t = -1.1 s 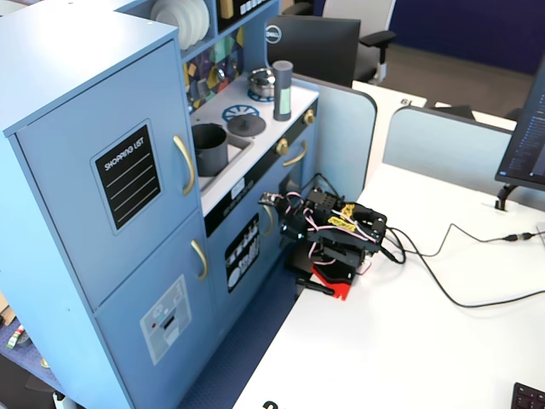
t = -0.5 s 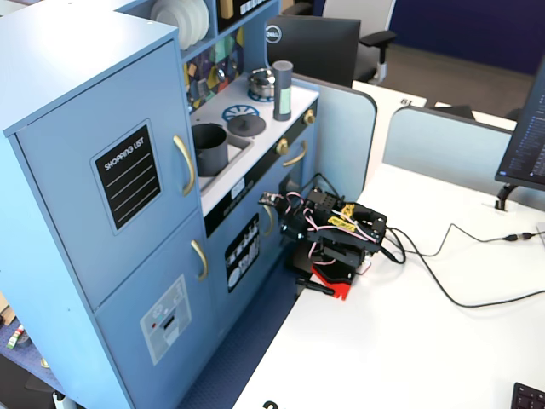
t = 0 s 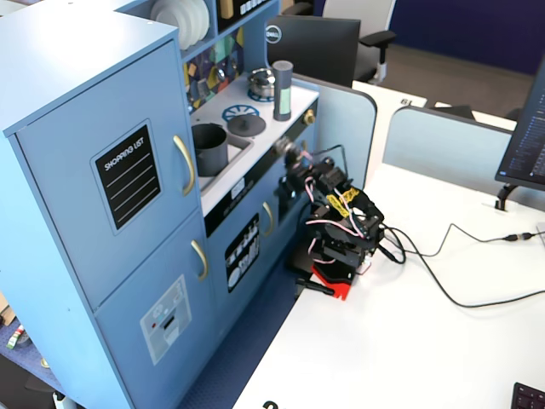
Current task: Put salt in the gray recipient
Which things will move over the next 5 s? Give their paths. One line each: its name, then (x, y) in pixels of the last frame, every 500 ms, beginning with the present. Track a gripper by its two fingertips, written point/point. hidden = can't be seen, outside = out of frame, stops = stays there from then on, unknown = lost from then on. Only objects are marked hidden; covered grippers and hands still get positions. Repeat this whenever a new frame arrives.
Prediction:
gray cylindrical salt shaker: (282, 90) (282, 90) (282, 90) (282, 91) (282, 93) (280, 93) (273, 89) (250, 74) (209, 101) (207, 104) (204, 107)
black robot gripper: (280, 207)/(284, 209) (289, 132)/(296, 135) (280, 105)/(298, 104) (273, 101)/(295, 98) (269, 99)/(291, 95) (265, 96)/(287, 91) (260, 88)/(280, 86) (235, 66)/(255, 73) (199, 84)/(204, 109) (198, 86)/(200, 112) (198, 88)/(196, 116)

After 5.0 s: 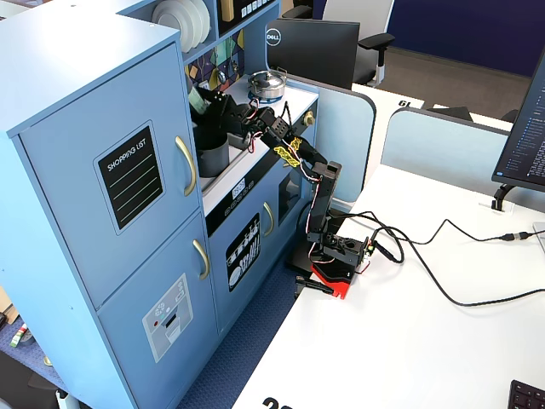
gray cylindrical salt shaker: (204, 107) (207, 121) (204, 109) (207, 114) (250, 85) (292, 56) (282, 70) (278, 81) (281, 86) (284, 92) (284, 92)
black robot gripper: (198, 88)/(196, 116) (201, 107)/(196, 129) (197, 89)/(196, 118) (200, 99)/(196, 123) (240, 74)/(249, 89) (280, 49)/(301, 55) (271, 66)/(291, 68) (266, 79)/(286, 78) (268, 85)/(288, 84) (270, 90)/(290, 89) (273, 101)/(297, 95)

